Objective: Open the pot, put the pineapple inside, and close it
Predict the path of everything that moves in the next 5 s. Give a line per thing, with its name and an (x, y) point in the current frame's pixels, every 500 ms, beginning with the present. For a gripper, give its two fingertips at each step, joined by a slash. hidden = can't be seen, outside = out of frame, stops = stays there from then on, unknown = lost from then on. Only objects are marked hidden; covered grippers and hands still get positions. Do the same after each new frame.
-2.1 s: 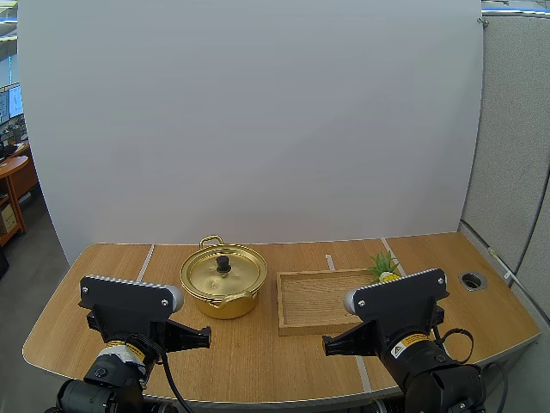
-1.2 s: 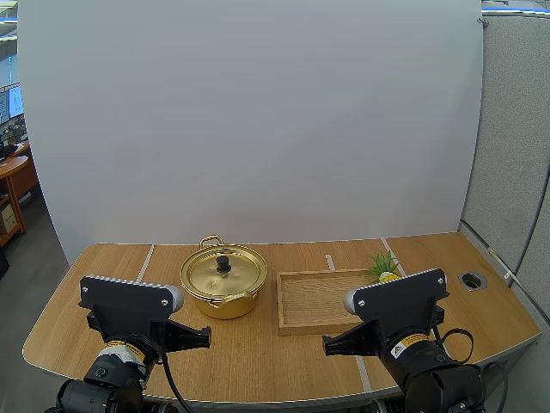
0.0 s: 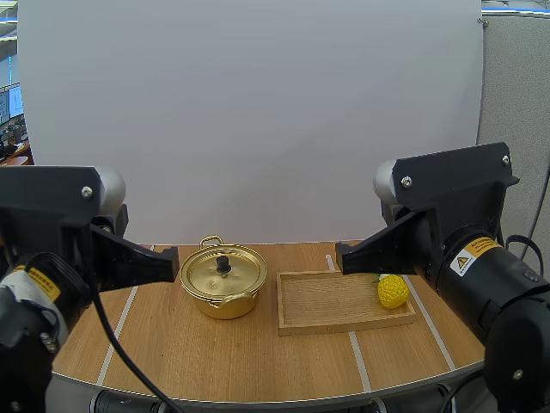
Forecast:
left gripper: (115, 217)/(123, 218) (116, 244)/(124, 245) (122, 259)/(129, 261) (132, 251)/(138, 252) (132, 245)/(138, 246) (123, 242)/(156, 244) (110, 239)/(171, 252) (111, 239)/(172, 256) (121, 241)/(178, 263) (152, 240)/(200, 261) (174, 210)/(212, 223)
right gripper: (384, 212)/(391, 210) (374, 267)/(381, 265) (371, 291)/(378, 289) (375, 285)/(381, 284) (374, 284)/(380, 283) (377, 283)/(383, 282) (368, 284)/(397, 281) (353, 286)/(412, 279) stops

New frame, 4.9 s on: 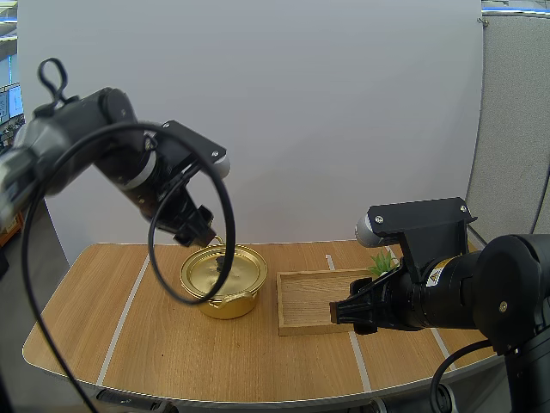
gold pot lid with black knob: (223, 271) (223, 271) (223, 271) (223, 271) (223, 271) (223, 271) (218, 253) (208, 161) (183, 58) (158, 0) (152, 0)
left gripper: (172, 206)/(211, 219) (184, 223)/(219, 235) (195, 239)/(228, 252) (207, 255)/(236, 268) (211, 258)/(233, 268) (216, 262)/(231, 268) (213, 246)/(226, 251) (202, 154)/(216, 160) outside outside outside
right gripper: (353, 286)/(412, 279) (354, 287)/(412, 279) (355, 287)/(413, 279) (356, 287)/(414, 280) (356, 287)/(414, 280) (356, 287)/(414, 280) (356, 287)/(414, 280) (356, 287)/(414, 280) (360, 284)/(418, 277) (367, 277)/(422, 271) (367, 254)/(415, 247)

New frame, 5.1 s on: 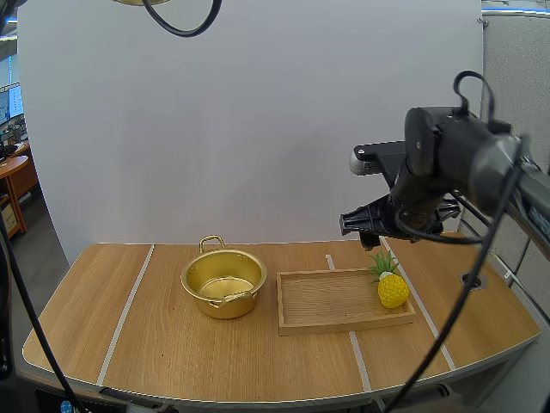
toy pineapple: (390, 284) (390, 284) (390, 284) (390, 284) (390, 284) (390, 284) (389, 284) (377, 272) (347, 241) (309, 219) (249, 230)
right gripper: (367, 249)/(413, 241) (375, 257)/(416, 251) (379, 270)/(416, 264) (379, 281)/(414, 273) (379, 287)/(412, 280) (378, 295)/(410, 287) (377, 299)/(408, 291) (366, 287)/(396, 279) (337, 259)/(368, 248) (301, 238)/(333, 225) (241, 249)/(273, 235)

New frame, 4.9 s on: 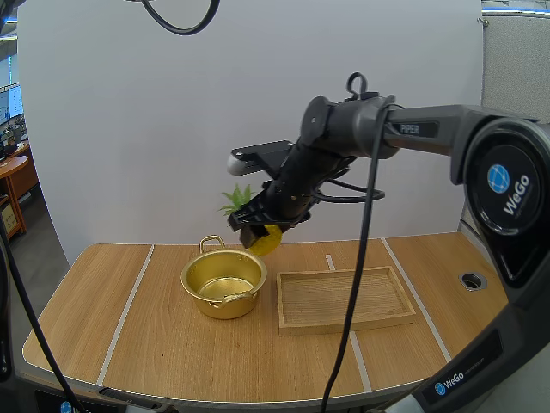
toy pineapple: (254, 226) (227, 243) (225, 258) (225, 270) (227, 280) (226, 283) stops
right gripper: (247, 246)/(279, 231) (219, 262)/(249, 247) (218, 275)/(248, 261) (220, 288)/(248, 274) (221, 297)/(250, 282) (219, 296)/(249, 282) (221, 286)/(255, 269) (231, 268)/(270, 248) (242, 250)/(284, 226) (275, 273)/(328, 248) (307, 293)/(364, 265)

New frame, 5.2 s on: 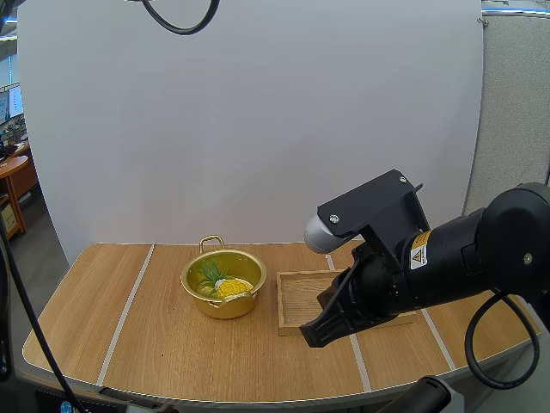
gold pot lid with black knob: (150, 0) (150, 0) (150, 0) (150, 0) (154, 24) (177, 95) (205, 176) (212, 229) (213, 250) (217, 259) (222, 266)
left gripper: outside outside outside outside (145, 22)/(161, 27) (169, 86)/(184, 91) (199, 167)/(213, 172) (207, 220)/(220, 226) (208, 242)/(221, 248) (211, 251)/(224, 256) (216, 258)/(228, 263)
right gripper: (320, 301)/(378, 272) (325, 304)/(386, 274) (331, 307)/(394, 277) (334, 306)/(397, 276) stops

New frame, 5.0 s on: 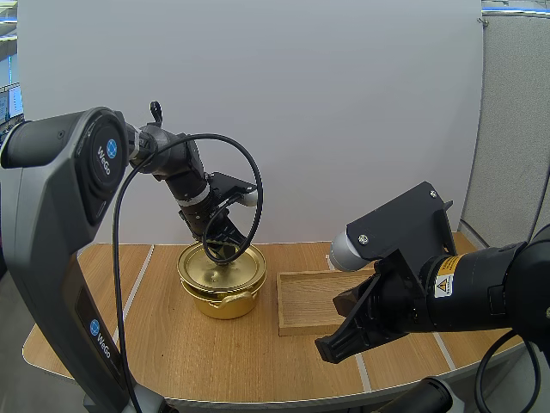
left gripper: (216, 258)/(228, 263) (216, 260)/(228, 265) (217, 262)/(229, 267) (217, 263)/(229, 268) (209, 259)/(239, 273) (199, 232)/(236, 251) (181, 173)/(225, 191) (145, 147)/(212, 177) (117, 185)/(196, 223) (100, 244)/(180, 283) (86, 291)/(168, 331)
right gripper: (336, 305)/(399, 276) (336, 305)/(399, 276) (336, 305)/(399, 276) (336, 305)/(399, 276) (336, 305)/(399, 276) (336, 305)/(399, 276) (336, 305)/(399, 276) (336, 305)/(399, 276) (339, 302)/(403, 275) (345, 298)/(411, 274) (350, 295)/(418, 273)

